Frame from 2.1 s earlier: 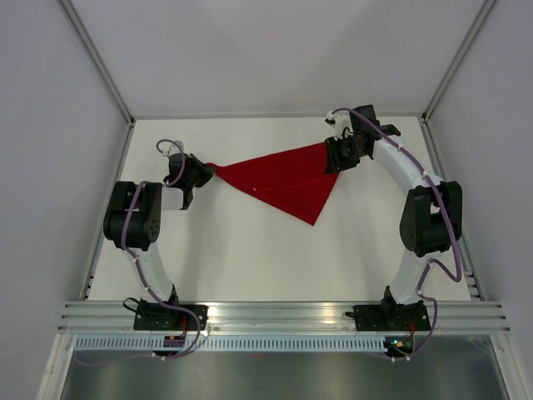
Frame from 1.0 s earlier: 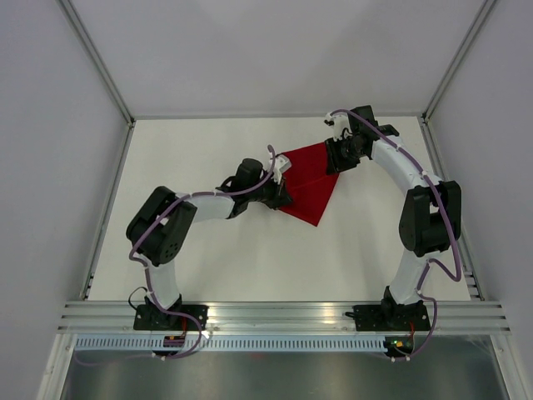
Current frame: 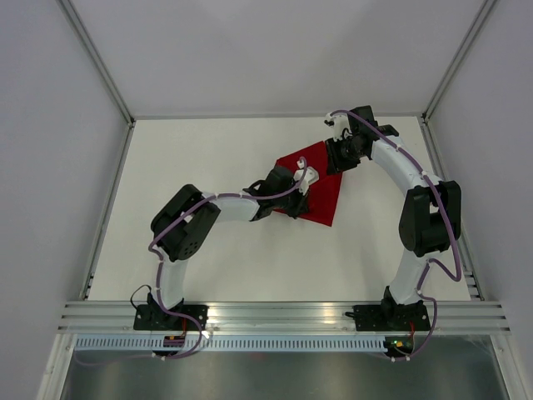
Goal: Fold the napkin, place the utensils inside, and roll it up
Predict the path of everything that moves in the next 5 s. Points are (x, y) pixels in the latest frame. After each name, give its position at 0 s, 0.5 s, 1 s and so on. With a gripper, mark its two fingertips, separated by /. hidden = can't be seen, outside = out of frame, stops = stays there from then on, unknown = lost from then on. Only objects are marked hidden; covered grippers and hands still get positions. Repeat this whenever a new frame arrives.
robot's left gripper: (308, 209)/(309, 210) (313, 209)/(317, 214) (314, 209)/(321, 217) (322, 209)/(328, 217) (287, 172)/(300, 178) (246, 155)/(261, 155) (244, 155)/(260, 154) (243, 155)/(259, 154) (243, 155)/(259, 155) (243, 160)/(258, 161) (251, 172)/(264, 177)
robot's right gripper: (328, 173)/(333, 171) (328, 173)/(333, 171) (328, 173)/(334, 171) (329, 174)/(335, 172) (330, 176)/(337, 172) (310, 213)/(316, 199) (305, 212)/(309, 196) (305, 218)/(308, 204) (306, 216)/(308, 207) (306, 210)/(306, 209) (308, 210)/(308, 209)

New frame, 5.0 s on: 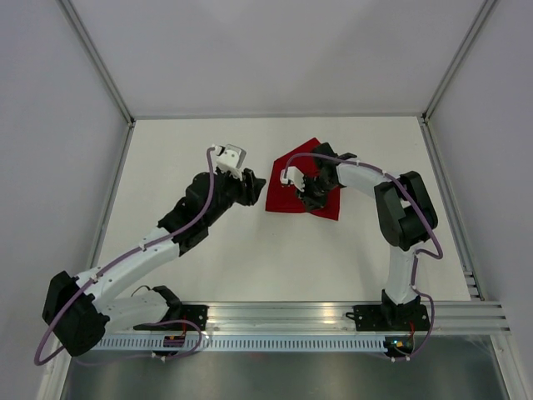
red napkin: (305, 183) (310, 185) (316, 187) (319, 192) (321, 194) (323, 195) (323, 197) (323, 197) (321, 199) stops
robot's left gripper: (251, 174)/(265, 179) (279, 204)/(290, 216) (299, 205)/(308, 220) (309, 210)/(315, 226) (315, 221)/(316, 224) (318, 223)/(318, 223) (317, 223)/(317, 223) (319, 224)/(319, 224) (320, 228)/(320, 228) (320, 232)/(320, 232) (319, 233)/(319, 233)
robot's right gripper: (308, 210)/(308, 209) (313, 213)/(314, 211) (317, 217)/(317, 216) (320, 222)/(320, 221) (321, 223)/(321, 223) (322, 225)/(323, 221) (336, 209)/(339, 203) (346, 206)/(351, 198) (335, 230)/(339, 217) (322, 231)/(325, 218) (321, 232)/(322, 228)

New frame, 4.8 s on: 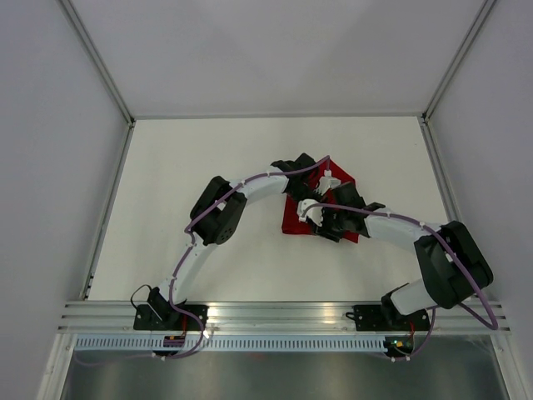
robot's left gripper: (320, 233)/(320, 233) (315, 228)/(319, 230) (307, 206)/(314, 208) (289, 182)/(298, 184) (302, 209)/(310, 220) (322, 232)/(326, 247) (327, 233)/(329, 243) (331, 240)/(331, 241) (331, 240)/(331, 240) (325, 236)/(325, 236) (321, 236)/(322, 236)
robot's right gripper: (321, 235)/(323, 224) (321, 232)/(321, 229) (319, 228)/(319, 227) (329, 234)/(329, 234) (330, 237)/(330, 237) (330, 238)/(330, 238) (329, 238)/(329, 238) (332, 236)/(332, 236) (333, 219)/(334, 215) (355, 207)/(358, 200) (335, 232)/(339, 216)

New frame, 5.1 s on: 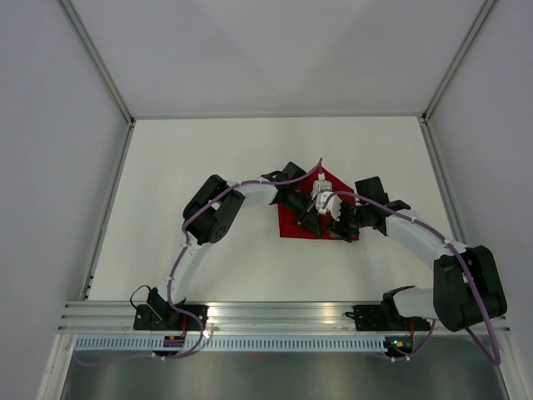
robot's left gripper: (321, 237)/(321, 237) (320, 240)/(320, 240) (318, 237)/(319, 238) (301, 218)/(308, 221) (290, 197)/(299, 203) (310, 223)/(317, 235) (318, 227)/(323, 242) (325, 236)/(325, 236) stops
robot's right gripper: (330, 234)/(333, 218) (322, 243)/(323, 229) (321, 239)/(321, 236) (320, 237)/(319, 235) (322, 237)/(322, 237) (323, 239)/(323, 238) (324, 239)/(324, 239) (326, 236)/(326, 236) (334, 215)/(335, 210) (353, 220)/(357, 211) (330, 238)/(333, 222)

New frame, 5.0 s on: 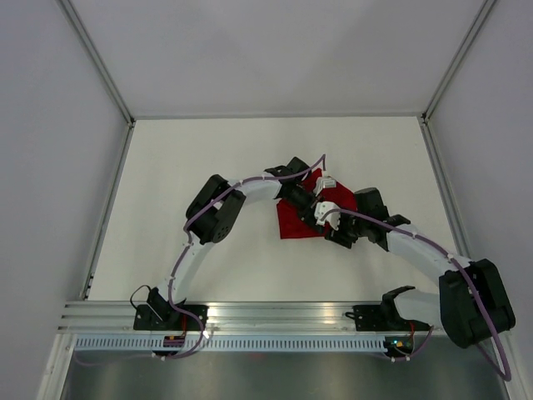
red napkin: (318, 208) (317, 211) (321, 210) (327, 211) (331, 212) (332, 212) (332, 212) (332, 212) (331, 214) (329, 215) (325, 217)
robot's left gripper: (323, 234)/(323, 234) (322, 237)/(322, 237) (318, 227)/(321, 229) (292, 193)/(299, 196) (300, 203)/(308, 212) (321, 226)/(325, 240) (326, 222)/(330, 237) (333, 230)/(333, 232) (333, 232)/(333, 234) (333, 234)/(333, 236) (329, 241)/(330, 242)
robot's right gripper: (331, 238)/(334, 222) (325, 238)/(326, 228) (325, 235)/(325, 233) (329, 233)/(329, 231) (333, 234)/(333, 233) (333, 234)/(333, 233) (334, 233)/(334, 233) (335, 232)/(335, 231) (346, 216)/(347, 211) (354, 218)/(359, 207) (335, 245)/(338, 228)

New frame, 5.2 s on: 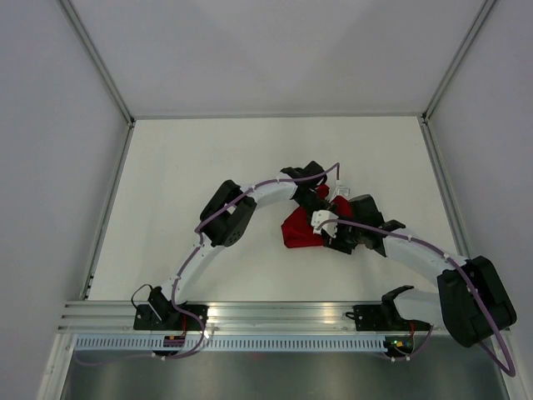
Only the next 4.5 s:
robot's left gripper: (329, 243)/(330, 243) (326, 240)/(328, 241) (320, 224)/(325, 225) (290, 199)/(298, 199) (298, 206)/(307, 213) (314, 226)/(318, 239) (324, 231)/(326, 240) (329, 235)/(329, 237) stops
robot's right gripper: (332, 244)/(334, 229) (329, 241)/(330, 237) (329, 239)/(329, 235) (327, 236)/(327, 233) (328, 237)/(328, 235) (330, 239)/(331, 238) (332, 239)/(332, 238) (334, 238)/(335, 234) (340, 212)/(343, 205) (352, 216)/(358, 203)

